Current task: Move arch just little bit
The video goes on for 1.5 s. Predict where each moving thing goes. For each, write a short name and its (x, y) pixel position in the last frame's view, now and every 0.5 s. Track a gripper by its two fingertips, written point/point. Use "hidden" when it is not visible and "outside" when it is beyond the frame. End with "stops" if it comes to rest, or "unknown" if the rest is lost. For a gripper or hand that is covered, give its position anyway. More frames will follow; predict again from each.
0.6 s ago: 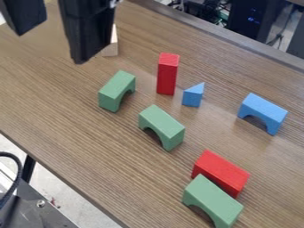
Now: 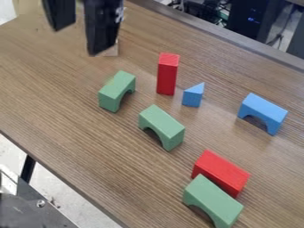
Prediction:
black robot gripper: (57, 30)/(93, 55) (57, 57)/(90, 72) (51, 76)/(83, 88) (47, 90)/(77, 100)

